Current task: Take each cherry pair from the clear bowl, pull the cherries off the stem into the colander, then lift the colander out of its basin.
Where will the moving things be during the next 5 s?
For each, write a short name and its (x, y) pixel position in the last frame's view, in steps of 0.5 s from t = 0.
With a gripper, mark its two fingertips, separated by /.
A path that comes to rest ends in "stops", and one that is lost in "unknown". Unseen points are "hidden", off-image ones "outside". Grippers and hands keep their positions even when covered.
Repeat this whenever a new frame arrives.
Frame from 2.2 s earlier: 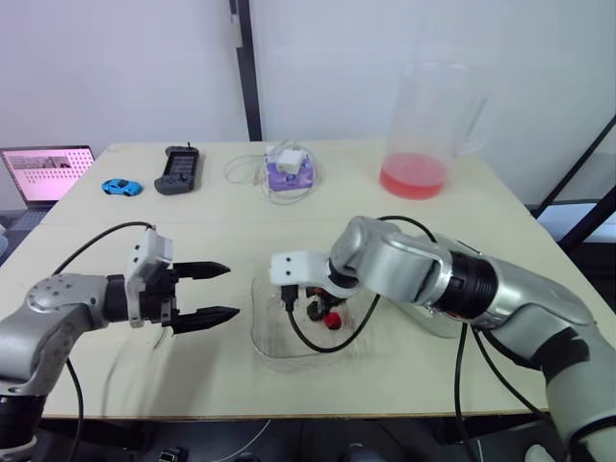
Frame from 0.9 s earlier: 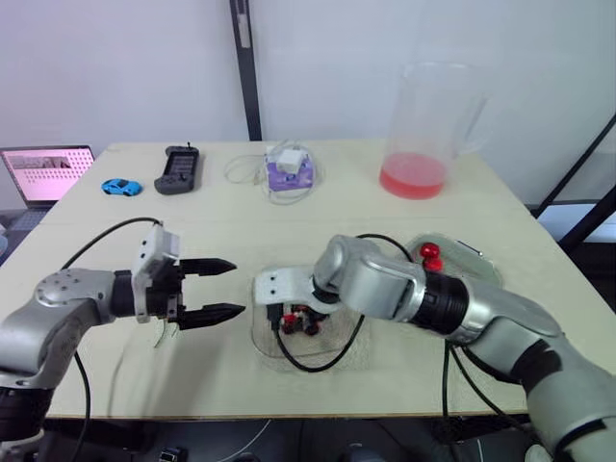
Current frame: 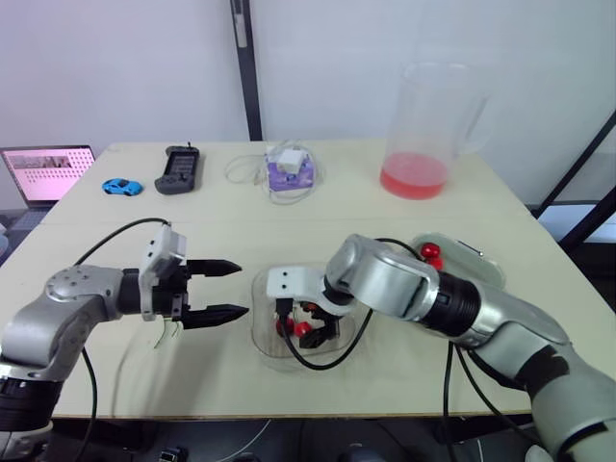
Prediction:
red cherry: (302, 330) (298, 321) (302, 314) (315, 295) (297, 272) (304, 257) (310, 315) stops
red cherry: (285, 326) (280, 325) (285, 321) (296, 303) (274, 279) (308, 275) (311, 299) stops
green forked cherry stem: hidden (278, 309) (282, 304) (294, 286) (273, 258) (297, 265) (295, 298) stops
left gripper: (242, 269)/(249, 309) (242, 270)/(247, 312) (241, 270)/(247, 310) (240, 262)/(247, 301) (241, 220)/(248, 246) (249, 189)/(256, 207) (255, 191)/(262, 208) (243, 221)/(251, 246) (233, 246)/(242, 278) (231, 248)/(240, 280) (229, 250)/(239, 283)
right gripper: (296, 304)/(299, 345) (298, 312)/(302, 329) (301, 305)/(305, 321) (312, 290)/(315, 304) (299, 266)/(297, 284) (323, 238)/(317, 258) (326, 243)/(319, 261) (313, 270)/(308, 300) (303, 293)/(300, 332) (304, 298)/(302, 329) (304, 302)/(304, 326)

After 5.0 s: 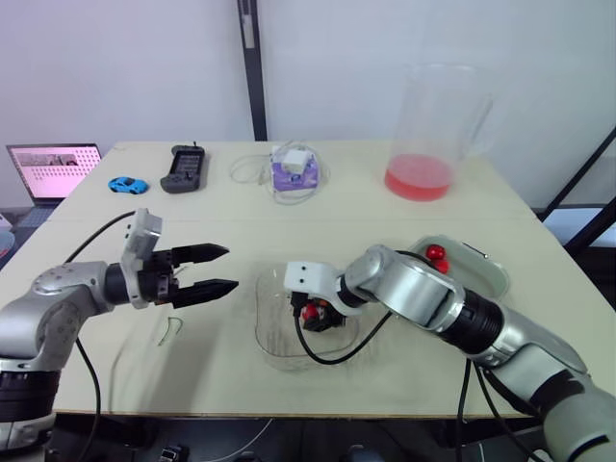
red cherry: (310, 313) (307, 312) (303, 310) (301, 312) (300, 314) (299, 317) (300, 317) (301, 317) (299, 301) (291, 259) (303, 264)
red cherry: (311, 299) (304, 300) (296, 301) (290, 302) (285, 303) (280, 303) (278, 302) (277, 300) (274, 289) (268, 262) (280, 268)
green forked cherry stem: (294, 299) (290, 297) (286, 295) (283, 291) (279, 286) (277, 282) (280, 287) (282, 292) (279, 282) (266, 249) (276, 254)
left gripper: (229, 250)/(239, 283) (230, 247)/(239, 281) (232, 245)/(240, 278) (248, 245)/(248, 282) (274, 247)/(261, 291) (296, 251)/(273, 297) (296, 262)/(283, 293) (296, 274)/(292, 289) (292, 267)/(293, 272) (280, 231)/(281, 235) (292, 238)/(293, 242)
right gripper: (304, 302)/(304, 326) (302, 301)/(302, 323) (300, 300)/(300, 320) (297, 301)/(297, 321) (294, 303)/(293, 324) (291, 305)/(290, 327) (291, 305)/(293, 333) (290, 304)/(295, 339) (313, 284)/(312, 323) (370, 234)/(351, 272) (315, 241)/(295, 284)

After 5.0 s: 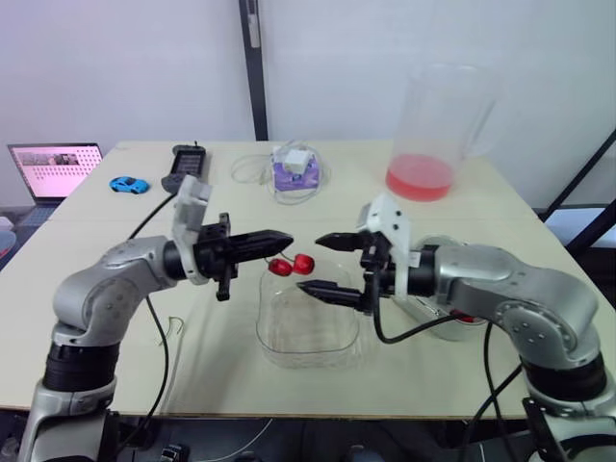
red cherry: (303, 264) (312, 269) (314, 267) (314, 269) (323, 272) (363, 275) (411, 279) hidden hidden hidden hidden
red cherry: (280, 268) (287, 272) (290, 269) (291, 269) (290, 272) (290, 272) (290, 272) (294, 269) (300, 264) (307, 259) (317, 260)
green forked cherry stem: (276, 254) (286, 259) (288, 258) (290, 258) (289, 260) (290, 260) (291, 260) (295, 256) (300, 251) (306, 245) (308, 242)
left gripper: (292, 238)/(293, 242) (301, 243)/(302, 246) (303, 241)/(304, 244) (305, 243)/(306, 246) (300, 243)/(301, 247) (299, 243)/(300, 247) (299, 242)/(300, 246) (303, 238)/(304, 242) (310, 233)/(311, 237) (317, 227)/(318, 232) (319, 224)/(320, 229)
right gripper: (315, 241)/(295, 284) (299, 247)/(286, 277) (297, 256)/(290, 278) (300, 261)/(294, 277) (306, 266)/(300, 280) (355, 262)/(345, 282) (414, 256)/(400, 283) (411, 251)/(396, 281) (366, 248)/(351, 275) (320, 245)/(307, 270) (309, 248)/(297, 269)

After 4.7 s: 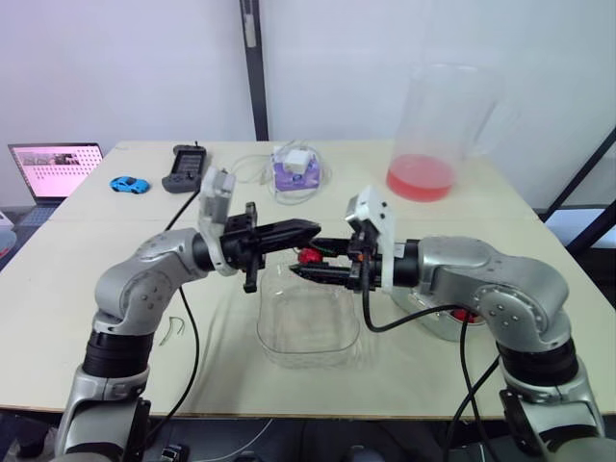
red cherry: (310, 257) (322, 262) (334, 267) (371, 268) (476, 262) (466, 280) (465, 278) (464, 275) (463, 273) stops
green forked cherry stem: (308, 243) (309, 242) (309, 242) (307, 243) (296, 251) (285, 256) (232, 270) (158, 309) (157, 311) stops
left gripper: (320, 225)/(321, 230) (319, 223)/(320, 228) (318, 221)/(319, 225) (315, 222)/(316, 225) (302, 231)/(303, 235) (292, 237)/(293, 241) (239, 252)/(240, 255) (168, 289)/(168, 294) (194, 274)/(197, 290) (220, 259)/(226, 285) (249, 245)/(258, 278)
right gripper: (302, 244)/(289, 268) (313, 252)/(303, 271) (324, 260)/(318, 274) (361, 264)/(356, 274) (473, 247)/(464, 265) (466, 228)/(460, 269) (412, 213)/(433, 264) (384, 214)/(399, 260) (418, 220)/(419, 261) (451, 226)/(438, 262) (517, 240)/(488, 271)

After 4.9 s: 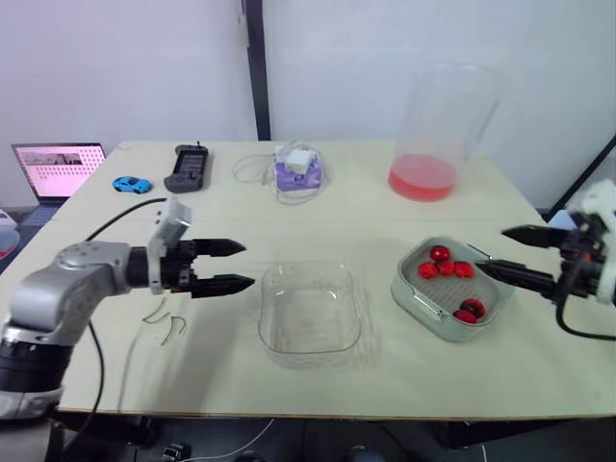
red cherry: (425, 269) (425, 269) (425, 269) (428, 270) (429, 271) hidden hidden hidden hidden (454, 257) (454, 252)
gray-green colander: (451, 287) (451, 287) (451, 287) (452, 287) (454, 288) (455, 287) (457, 286) (463, 282) (475, 273) (484, 261) (480, 254)
red cherry: (436, 253) (436, 253) (436, 253) hidden hidden hidden hidden hidden hidden hidden (459, 229)
left gripper: (246, 248)/(255, 281) (260, 231)/(269, 264) (261, 231)/(270, 261) (269, 238)/(282, 268) (277, 244)/(292, 274) (284, 244)/(299, 275) (292, 244)/(306, 276) (301, 244)/(314, 277) (310, 244)/(324, 276) stops
right gripper: (500, 232)/(474, 264) (584, 274)/(547, 300) (512, 232)/(482, 266) (467, 264)/(447, 288) (430, 291)/(419, 306) (432, 297)/(423, 308) (433, 303)/(426, 311) (439, 305)/(433, 311) (452, 299)/(446, 305) (464, 287)/(459, 294) (463, 285)/(457, 292)

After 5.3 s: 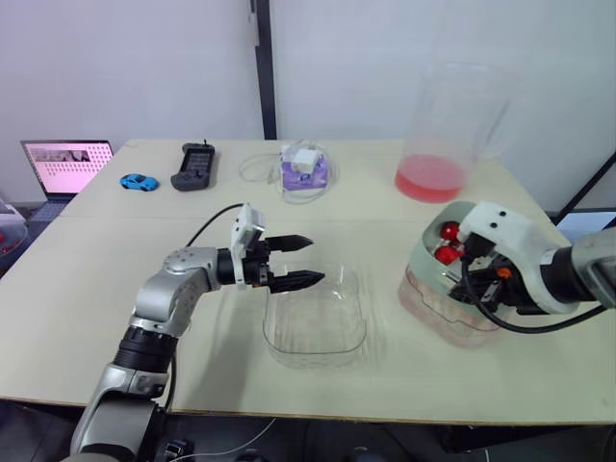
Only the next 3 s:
red cherry: (445, 255) (448, 253) (443, 261) (446, 257) (450, 254) (412, 224) (358, 223)
gray-green colander: (469, 257) (474, 254) (468, 263) (473, 259) (477, 255) (435, 219) (378, 214)
red cherry: (450, 231) (453, 228) (449, 237) (453, 233) (457, 230) (414, 199) (354, 202)
red cherry: (458, 247) (461, 245) (456, 255) (460, 251) (464, 247) (424, 217) (367, 216)
left gripper: (314, 243)/(324, 275) (313, 244)/(324, 277) (313, 244)/(323, 277) (308, 238)/(317, 272) (302, 232)/(311, 268) (285, 238)/(295, 271) (262, 250)/(277, 282)
right gripper: (455, 288)/(449, 295) (458, 287)/(452, 294) (455, 294)/(449, 300) (458, 289)/(452, 296) (460, 285)/(454, 291) (423, 249)/(418, 256) (374, 238)/(370, 244)

